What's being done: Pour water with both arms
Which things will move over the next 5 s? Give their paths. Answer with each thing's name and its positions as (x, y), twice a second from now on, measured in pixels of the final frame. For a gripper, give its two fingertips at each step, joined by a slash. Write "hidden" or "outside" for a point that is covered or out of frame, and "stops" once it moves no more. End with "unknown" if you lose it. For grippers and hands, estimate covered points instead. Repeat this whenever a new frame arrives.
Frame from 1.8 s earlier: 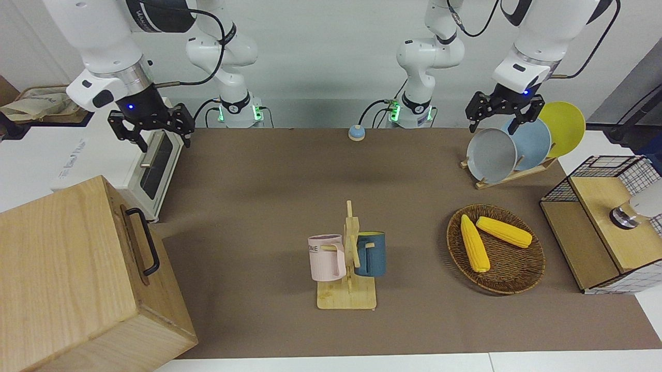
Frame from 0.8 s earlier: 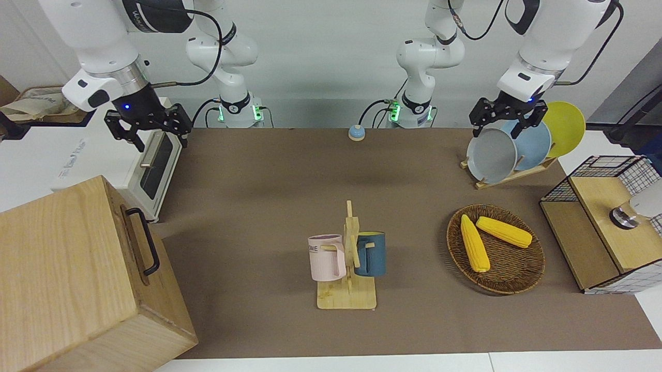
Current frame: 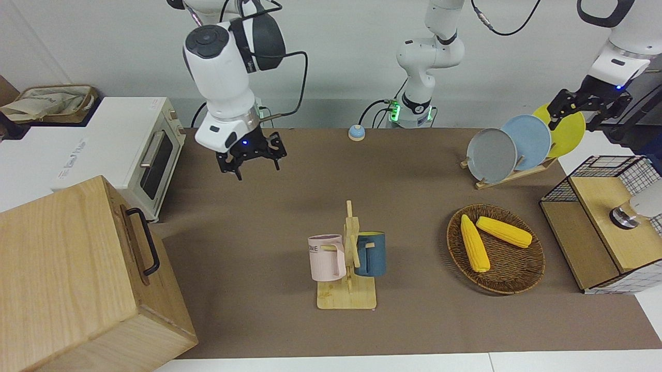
pink mug: (327, 257) (327, 257) (327, 257) (327, 257) (326, 258) (323, 258) (311, 258) (287, 254) (272, 242) (274, 210) (325, 188)
white bottle with metal cap: (645, 204) (645, 204) (645, 204) (645, 204) (646, 204) (649, 207) (649, 207) (652, 205) (655, 194) (643, 164) (611, 141)
left gripper: (240, 180)/(278, 169) (268, 215)/(304, 204) (288, 239)/(324, 225) (295, 248)/(319, 234) (301, 253)/(313, 242) (301, 252)/(306, 247) (290, 252)/(295, 248) (265, 248)/(270, 244) (250, 238)/(255, 233) (255, 207)/(260, 203) (313, 183)/(319, 180)
right gripper: (551, 129)/(590, 130) (595, 136)/(633, 140) (619, 153)/(657, 161) (633, 174)/(660, 181) (640, 193)/(661, 196) (638, 209)/(659, 203) (642, 212)/(658, 203) (652, 208)/(660, 199) (661, 192)/(661, 183) (650, 167)/(661, 159) (597, 149)/(622, 140)

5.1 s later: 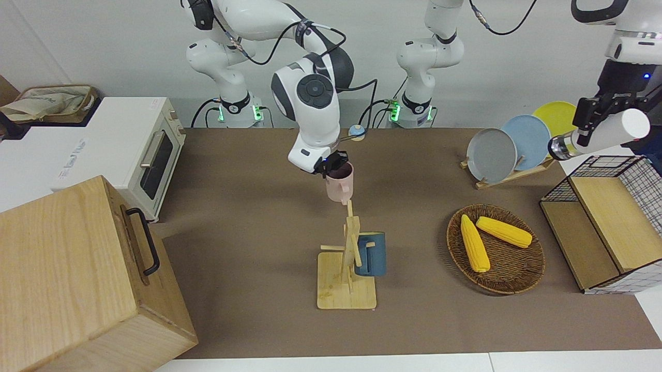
pink mug: (339, 182) (377, 180) (386, 185) (387, 187) stops
white bottle with metal cap: (602, 134) (539, 130) (500, 131) (481, 133) (462, 134) (437, 135) (409, 137) (401, 145) (395, 150) stops
left gripper: (329, 177)/(335, 174) (371, 174)/(377, 171) (381, 179)/(387, 176) (356, 172)/(373, 170) (331, 165)/(359, 165) (285, 155)/(322, 155) (202, 151)/(242, 150) (153, 140)/(195, 139) (152, 139)/(193, 138) (161, 138)/(203, 137) (163, 138)/(205, 136)
right gripper: (582, 145)/(610, 135) (522, 142)/(549, 135) (483, 141)/(511, 137) (465, 141)/(492, 139) (447, 141)/(472, 140) (422, 142)/(447, 141) (397, 142)/(420, 144) (388, 147)/(412, 149) (382, 152)/(407, 153) stops

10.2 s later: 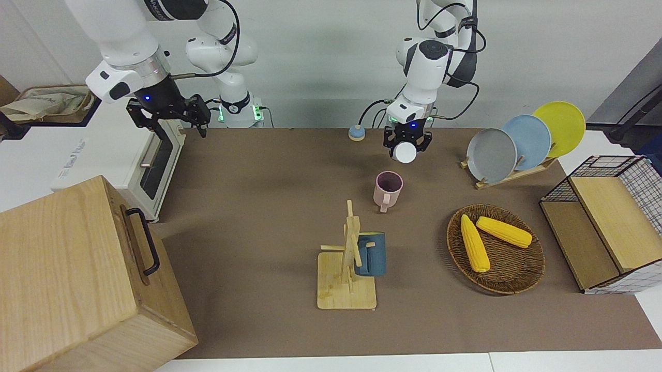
white bottle with metal cap: (403, 153) (442, 156) (516, 150) (578, 155) (625, 169) (647, 181) (649, 192) (646, 198) stops
right gripper: (391, 156)/(416, 156) (428, 163)/(453, 159) (500, 161)/(526, 154) (566, 165)/(590, 156) (619, 176)/(640, 166) (645, 182)/(661, 174) (646, 193)/(661, 184) (643, 201)/(661, 192) (642, 202)/(660, 193) (641, 202)/(660, 194) (633, 195)/(661, 189)

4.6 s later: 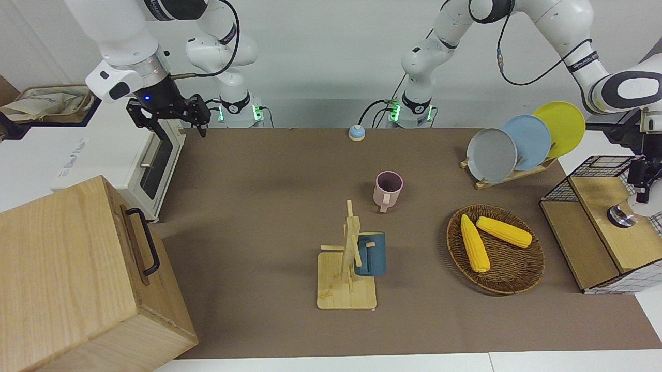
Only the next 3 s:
right gripper: (641, 203)/(660, 194) (631, 193)/(661, 188) (609, 178)/(643, 180) (601, 156)/(636, 160) (585, 140)/(621, 143) (538, 143)/(576, 141) (491, 143)/(531, 145)

